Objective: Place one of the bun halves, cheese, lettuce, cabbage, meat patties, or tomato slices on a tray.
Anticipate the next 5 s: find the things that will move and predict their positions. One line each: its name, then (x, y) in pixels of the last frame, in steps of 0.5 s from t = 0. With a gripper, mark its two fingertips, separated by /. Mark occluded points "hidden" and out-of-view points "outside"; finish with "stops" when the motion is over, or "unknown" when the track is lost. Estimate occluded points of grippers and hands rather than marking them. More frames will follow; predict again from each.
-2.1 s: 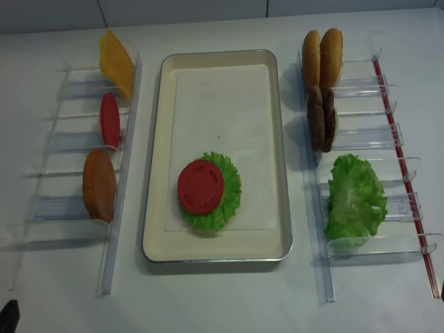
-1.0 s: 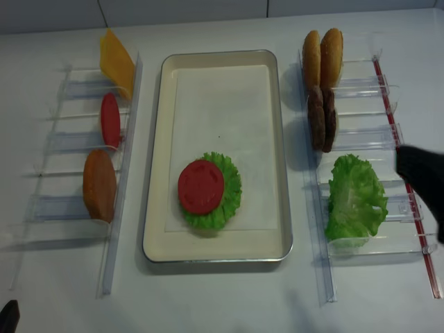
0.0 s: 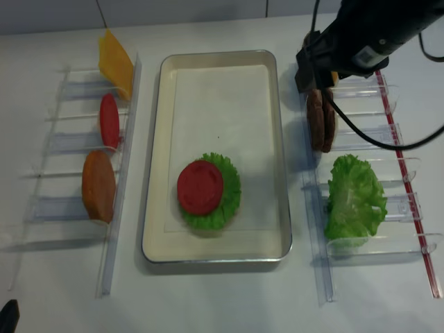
brown meat patty: (316, 118) (316, 118) (316, 118) (316, 118) (316, 118) (316, 118) (317, 117) (316, 100) (294, 106) (255, 149) (217, 182)
right gripper: (300, 90)/(331, 90) (296, 93)/(327, 93) (295, 97)/(326, 98) (294, 106)/(326, 108) (297, 111)/(327, 115) (305, 111)/(325, 114) (312, 111)/(323, 113) (312, 90)/(322, 93) (295, 92)/(303, 98) (260, 134)/(266, 140) (224, 166)/(229, 172)

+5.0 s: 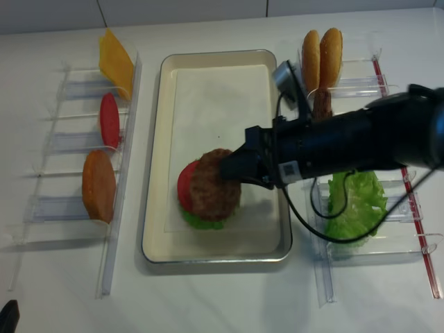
brown meat patty: (214, 185) (205, 180) (201, 178) (206, 180) (210, 182) stops
right gripper: (221, 169)/(226, 174) (211, 162)/(216, 168) (206, 160)/(211, 166) (206, 158)/(217, 171) (201, 152)/(223, 176) (198, 148)/(221, 172) (203, 155)/(223, 176) (208, 148)/(227, 162) (213, 141)/(231, 148) (273, 147)/(290, 154) (350, 159)/(365, 168)

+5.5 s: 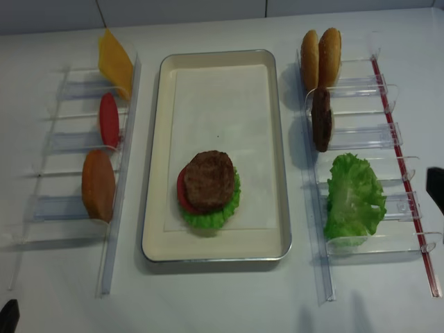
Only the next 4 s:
right gripper: (429, 171)/(443, 182) (429, 252)/(443, 255) (441, 276)/(443, 277) stops

